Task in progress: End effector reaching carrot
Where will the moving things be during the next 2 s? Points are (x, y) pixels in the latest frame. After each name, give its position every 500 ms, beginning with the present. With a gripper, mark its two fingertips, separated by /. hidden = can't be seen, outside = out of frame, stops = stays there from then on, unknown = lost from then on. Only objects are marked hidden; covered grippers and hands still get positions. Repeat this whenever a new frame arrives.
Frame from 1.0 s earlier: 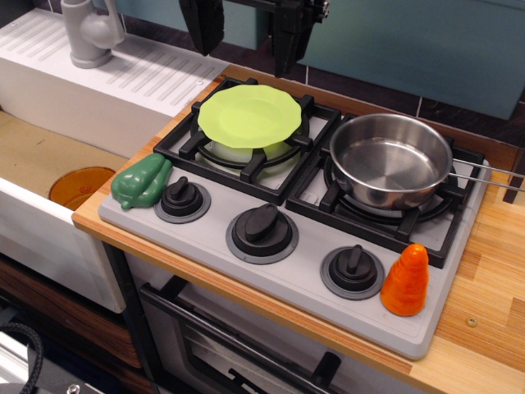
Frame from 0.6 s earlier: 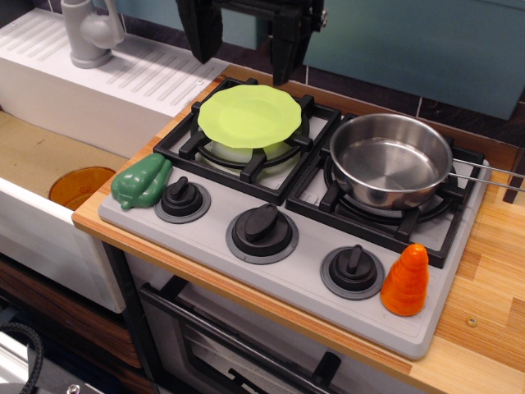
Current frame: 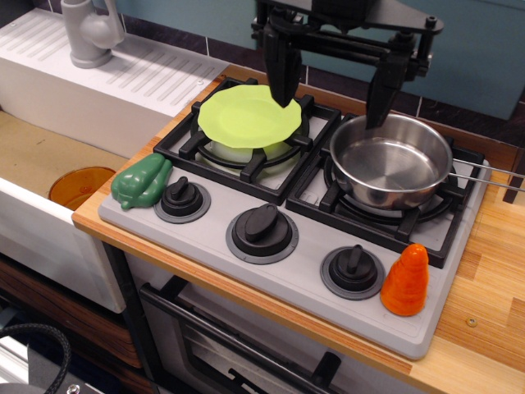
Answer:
black robot gripper: (284, 106)/(373, 128) (322, 163)/(414, 188) (355, 225)/(445, 255) (361, 241)/(445, 266) (361, 259)/(448, 280)

